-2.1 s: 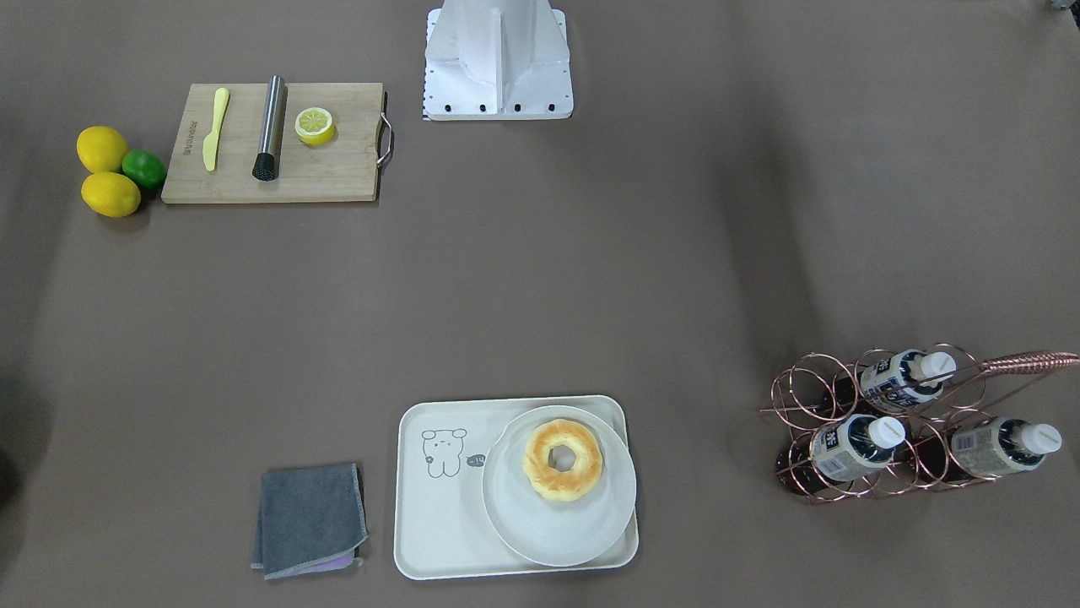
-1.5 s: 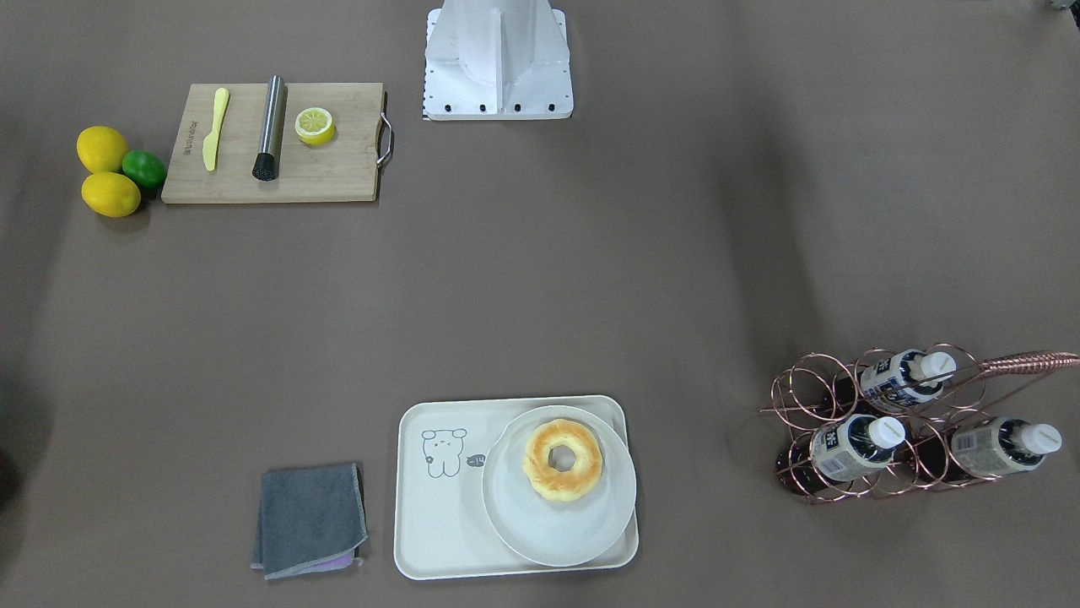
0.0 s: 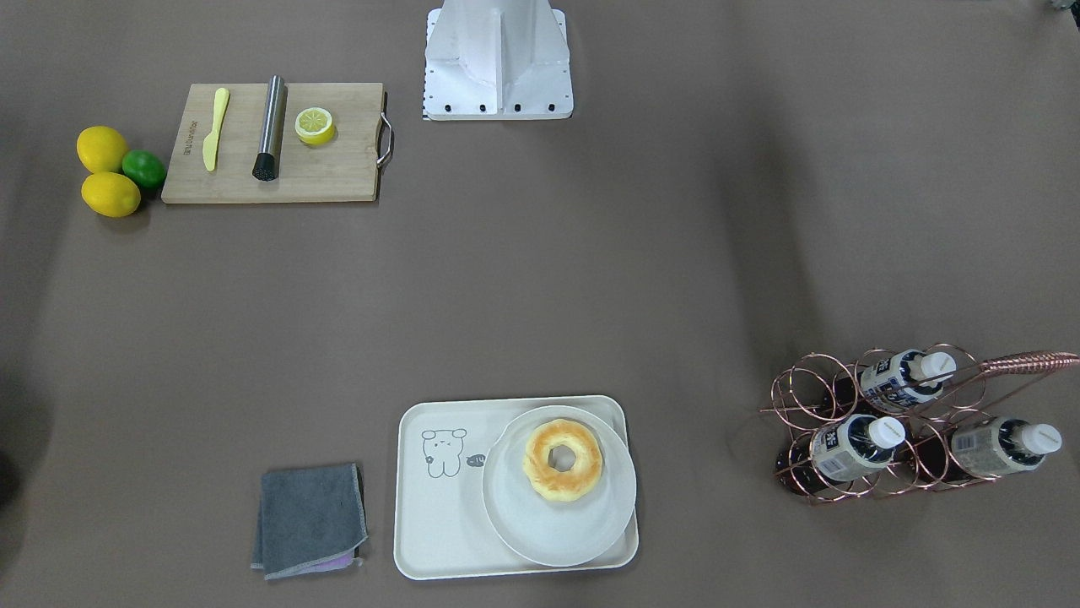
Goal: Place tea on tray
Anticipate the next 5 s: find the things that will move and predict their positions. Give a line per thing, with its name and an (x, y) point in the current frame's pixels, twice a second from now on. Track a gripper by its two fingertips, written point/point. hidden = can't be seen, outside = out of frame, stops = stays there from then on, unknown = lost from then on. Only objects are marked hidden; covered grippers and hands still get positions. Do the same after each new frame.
robot's left gripper: outside outside outside outside outside/(1058, 183) (1025, 237)/(948, 226) (990, 292)/(913, 287) (979, 328)/(907, 325) (970, 353)/(899, 350) (967, 375)/(901, 371) (964, 371)/(904, 366)

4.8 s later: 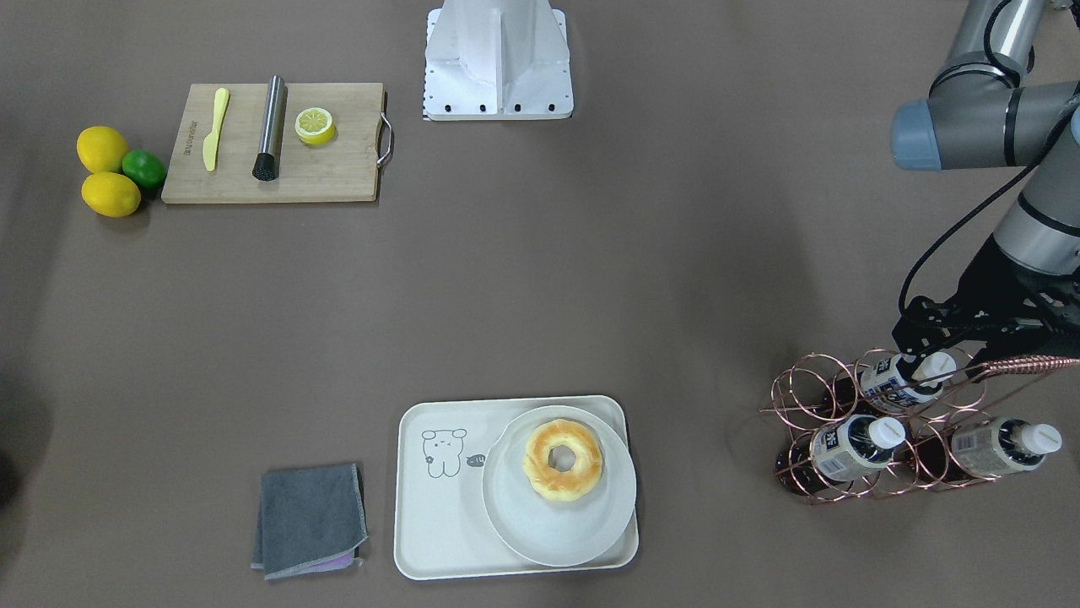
tea bottle with white cap: (888, 383) (888, 383) (906, 380) (926, 375) (947, 369) (990, 292) (917, 270) (731, 248) (587, 234) (546, 235) (515, 236)
robot's left gripper: (965, 376)/(902, 371) (967, 365)/(908, 360) (959, 365)/(916, 362) (952, 368)/(926, 366) (1047, 340)/(1015, 338) outside/(1061, 244) (940, 219)/(910, 216) (740, 195)/(711, 194) (596, 189)/(569, 189) (540, 194)/(515, 194) (533, 193)/(509, 193)

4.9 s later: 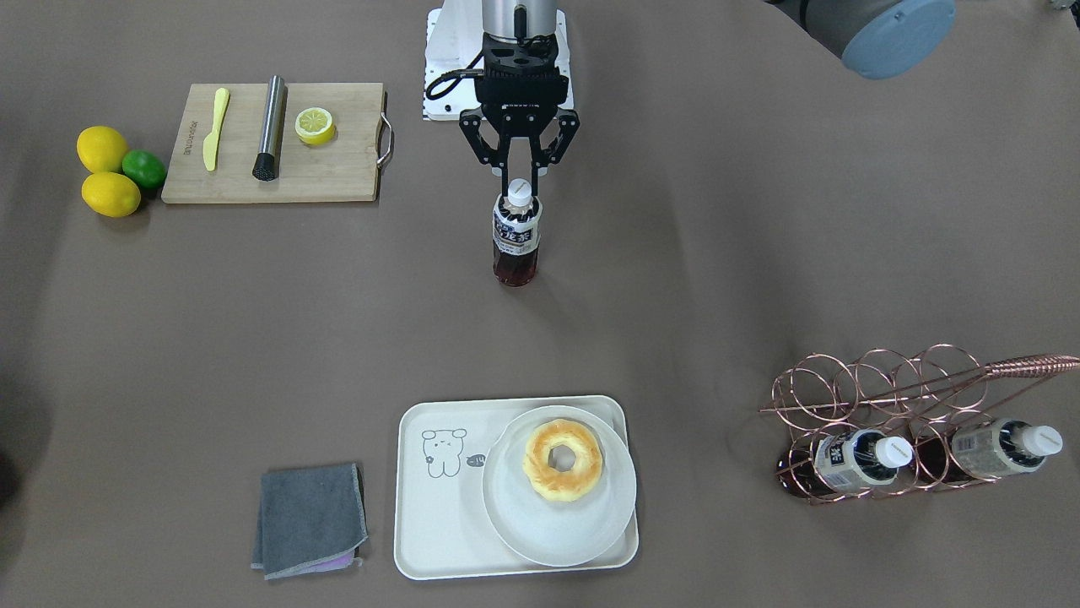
robot's left gripper: (532, 192)/(508, 192) (537, 191)/(506, 191) (559, 174)/(490, 170) (668, 207)/(596, 198) (811, 217)/(734, 214) (969, 208)/(891, 224) outside/(1063, 193) outside outside stops
robot's right gripper: outside outside outside outside outside (185, 241)/(103, 256) (404, 190)/(329, 206) (483, 161)/(411, 173) (544, 160)/(475, 172) (570, 179)/(503, 191) (560, 193)/(492, 203)

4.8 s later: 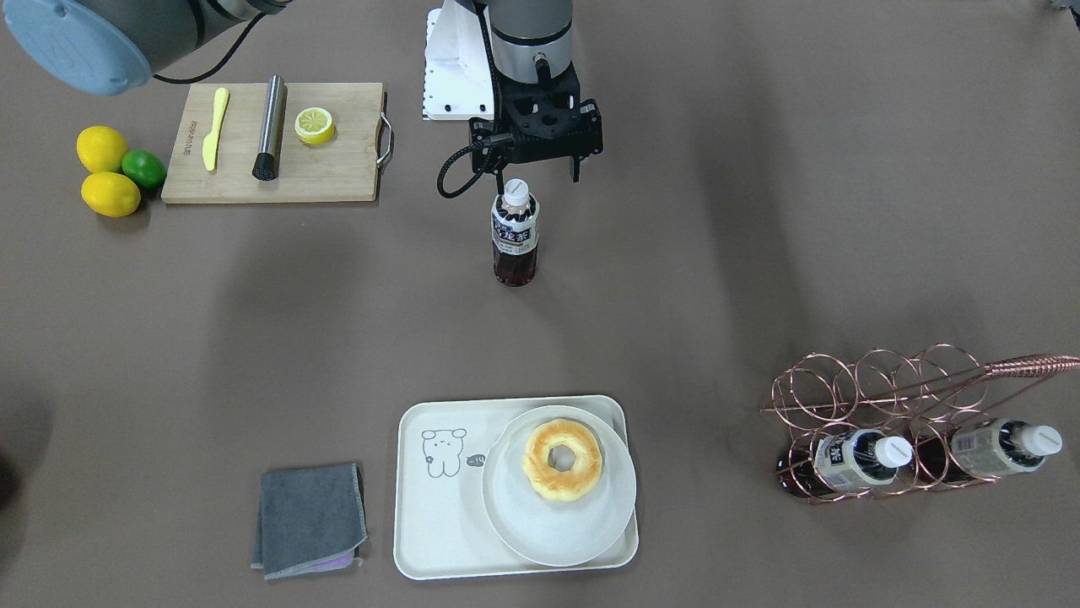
tea bottle with white cap: (515, 236) (515, 236) (515, 236) (518, 234) (515, 241) (493, 320) (469, 381) (450, 427) (434, 465) (426, 483) (424, 482)
robot's right gripper: (566, 187)/(498, 198) (555, 195)/(488, 205) (542, 200)/(500, 204) (537, 196)/(511, 199) (528, 207)/(500, 211) (508, 291)/(475, 294) (463, 409)/(429, 412) (445, 454)/(411, 457) (435, 478)/(401, 481) (433, 474)/(398, 477) (448, 458)/(374, 465)

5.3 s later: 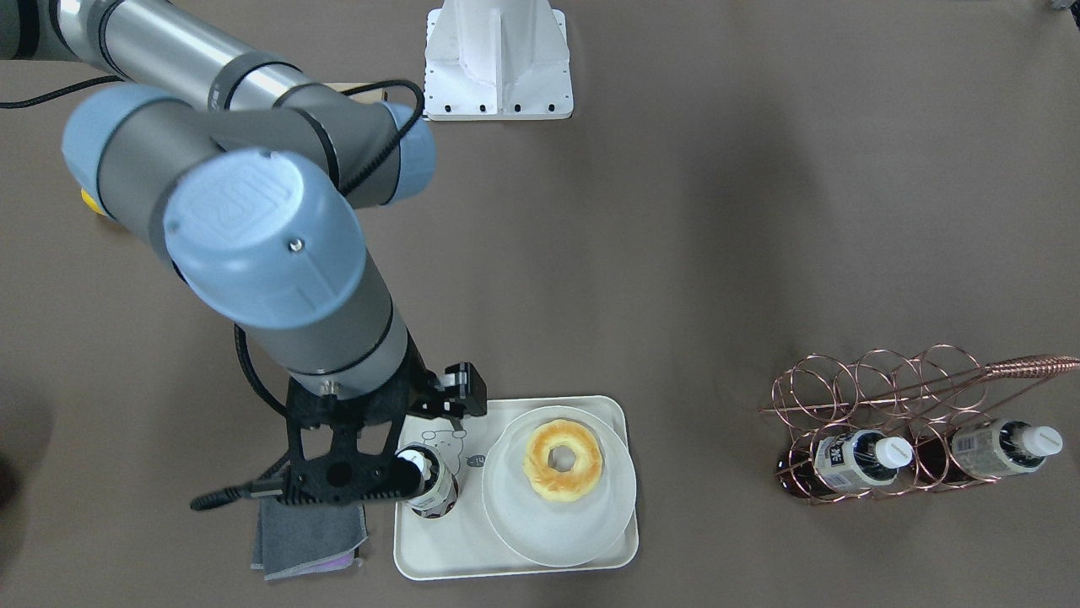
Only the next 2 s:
robot's right gripper: (443, 397)/(349, 404) (239, 280)/(143, 290) outside outside outside

